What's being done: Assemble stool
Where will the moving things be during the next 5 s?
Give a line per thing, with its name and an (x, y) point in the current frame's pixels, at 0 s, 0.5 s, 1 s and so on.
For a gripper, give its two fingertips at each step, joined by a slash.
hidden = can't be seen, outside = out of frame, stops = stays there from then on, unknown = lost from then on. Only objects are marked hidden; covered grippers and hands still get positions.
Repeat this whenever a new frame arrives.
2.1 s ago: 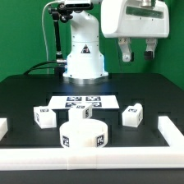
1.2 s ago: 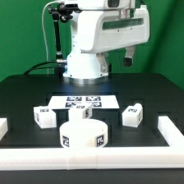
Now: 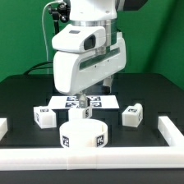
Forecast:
round white stool seat: (84, 135) (84, 135) (84, 135) (84, 135) (83, 135) (83, 135) (83, 135) (86, 136) (106, 137) (133, 139) (141, 140)
gripper: (87, 105)/(104, 95) (84, 111)/(100, 101) (78, 126)/(94, 115) (82, 128)/(98, 116) (82, 133)/(98, 120) (84, 133)/(96, 123) (90, 128)/(91, 127) (90, 128)/(91, 127) (116, 128)/(116, 127) (139, 130)/(140, 129) (148, 133)/(149, 132)

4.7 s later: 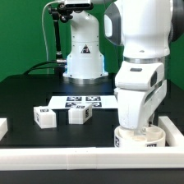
gripper: (146, 132)/(146, 131) (148, 133)/(149, 132) (142, 132)/(151, 120) (135, 115)/(146, 105) (127, 117)/(141, 107) (116, 116)/(144, 110) (114, 115)/(144, 112) (112, 113)/(140, 115) (113, 113)/(140, 116) (110, 111)/(137, 113) (109, 109)/(136, 112)

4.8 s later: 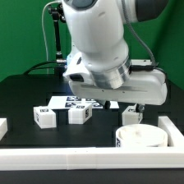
white stool leg with tags: (133, 115) (133, 115) (133, 115) (133, 115) (133, 115) (132, 113) (136, 104) (141, 92) (147, 89) (149, 87) (151, 86)
gripper: (110, 110)/(137, 112) (113, 109)/(139, 112) (114, 112)/(140, 114) (117, 116)/(144, 119) (121, 117)/(141, 120) (124, 118)/(138, 119) (130, 99)/(145, 100) (133, 95)/(148, 95) (140, 89)/(157, 88) (150, 84)/(168, 83) (143, 80)/(161, 78)

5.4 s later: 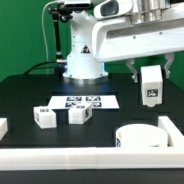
white stool leg with tags: (152, 86) (157, 93) (159, 95) (158, 100) (145, 106) (143, 111) (143, 115) (142, 118) (140, 119) (141, 120) (139, 120)
gripper: (142, 81)/(161, 79) (148, 84)/(167, 82) (150, 86)/(168, 84) (150, 87)/(169, 85) (136, 95)/(154, 93) (134, 97)/(152, 96) (132, 107)/(151, 105) (133, 110)/(151, 109) (133, 111)/(152, 110) (125, 109)/(159, 107) (124, 90)/(160, 88)

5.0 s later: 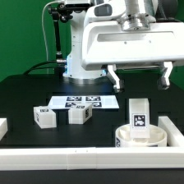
round white stool seat: (141, 140) (141, 140) (141, 140) (141, 140) (141, 140) (141, 140) (141, 140) (142, 140) (142, 141) (144, 140) (145, 139)
white stool leg with tags: (139, 120) (139, 120) (139, 120) (139, 120) (139, 120) (139, 120) (139, 120) (139, 120) (139, 120) (142, 120) (148, 120)
gripper: (124, 90)/(160, 88) (122, 95)/(158, 92) (127, 97)/(162, 92) (122, 96)/(158, 92) (117, 98)/(153, 96) (119, 104)/(155, 101) (123, 111)/(160, 108) (131, 110)/(151, 109) (130, 111)/(149, 110) (132, 110)/(149, 111) (139, 109)/(153, 112)

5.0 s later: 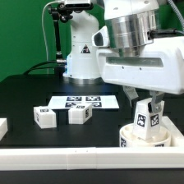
white stool leg with tags: (148, 120) (151, 121) (153, 121) (155, 121) stops
gripper: (139, 109)/(153, 112) (143, 108)/(152, 113) (147, 107)/(152, 113) (151, 106)/(152, 113) (152, 97)/(157, 108) (151, 93)/(161, 103) (145, 93)/(174, 99) (142, 96)/(178, 96) (151, 98)/outside (152, 101)/(181, 94) (152, 104)/(172, 95)

